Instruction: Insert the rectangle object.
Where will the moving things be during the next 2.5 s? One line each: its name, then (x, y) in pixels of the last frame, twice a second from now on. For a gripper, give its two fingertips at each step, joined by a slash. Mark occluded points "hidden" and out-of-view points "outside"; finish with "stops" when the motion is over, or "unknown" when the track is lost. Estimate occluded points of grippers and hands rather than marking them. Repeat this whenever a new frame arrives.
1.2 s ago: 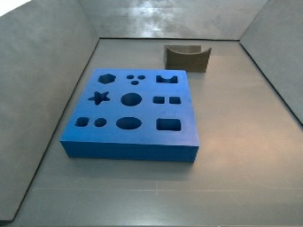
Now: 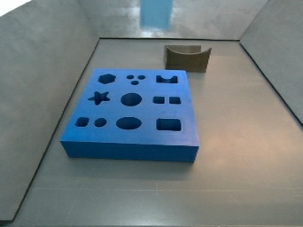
light blue rectangular block: (156, 1) (175, 44) (183, 83) (178, 95) (175, 100) (172, 103)
robot gripper: outside (158, 42)/(196, 44) (166, 84)/(200, 85) (163, 95)/(195, 98) (160, 101)/(192, 103) (157, 104)/(189, 106)

